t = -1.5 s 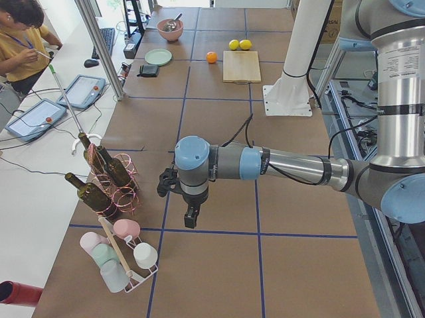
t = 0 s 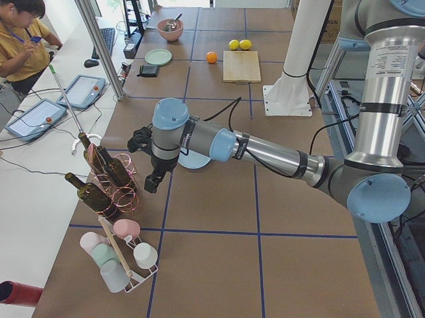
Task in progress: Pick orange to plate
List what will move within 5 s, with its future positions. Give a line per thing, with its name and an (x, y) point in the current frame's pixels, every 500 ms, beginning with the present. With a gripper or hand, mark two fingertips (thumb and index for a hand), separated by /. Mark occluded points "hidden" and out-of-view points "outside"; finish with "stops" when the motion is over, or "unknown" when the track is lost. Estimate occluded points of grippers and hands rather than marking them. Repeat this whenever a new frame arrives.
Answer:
light blue plate: (193, 156) (193, 156) (193, 156) (193, 156) (193, 155) (193, 154) (193, 150) (193, 127) (196, 111) (201, 99) (201, 99)
left gripper: (149, 192)/(155, 185) (163, 187)/(167, 180) (177, 181)/(180, 175) (190, 175)/(192, 170) (193, 174)/(195, 169) (194, 173)/(196, 169) (195, 169)/(197, 165) (191, 144)/(193, 140) (195, 127)/(196, 123) (200, 113)/(201, 110) (194, 116)/(196, 112)
hand on the left: (33, 44)/(37, 45) (38, 46)/(41, 48) (42, 48)/(45, 51) (46, 50)/(50, 54) (45, 53)/(48, 56) (44, 55)/(47, 58) (44, 57)/(46, 60) (48, 58)/(50, 61) outside outside outside

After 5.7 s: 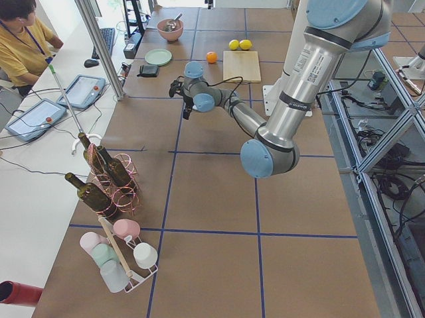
left gripper: (185, 119)/(188, 115) (182, 154)/(186, 148) (180, 189)/(183, 182) (177, 223)/(181, 216) (180, 241)/(184, 232) (182, 247)/(186, 239) (182, 246)/(186, 238) stops
right gripper: (210, 9)/(210, 7) (206, 13)/(207, 10) (203, 16)/(203, 14) (199, 20)/(200, 18) (200, 26)/(201, 24) (202, 39)/(202, 35) (206, 48)/(206, 44) (209, 56)/(210, 53) (210, 61)/(210, 57) (208, 64)/(208, 60) (206, 67)/(207, 63)

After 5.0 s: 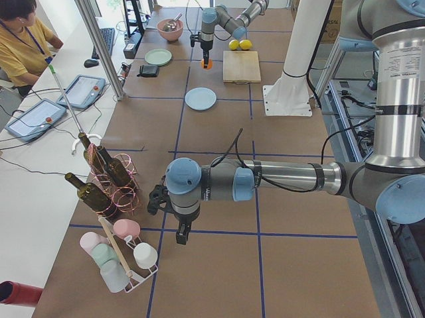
orange: (207, 64) (204, 77) (202, 91) (201, 97) stops
right gripper: (206, 67)/(207, 63) (202, 81)/(204, 76) (199, 94)/(201, 90) (195, 99)/(197, 95) (191, 94)/(193, 90) (190, 70)/(191, 66) (196, 36)/(197, 33) (201, 13)/(201, 10) outside outside outside

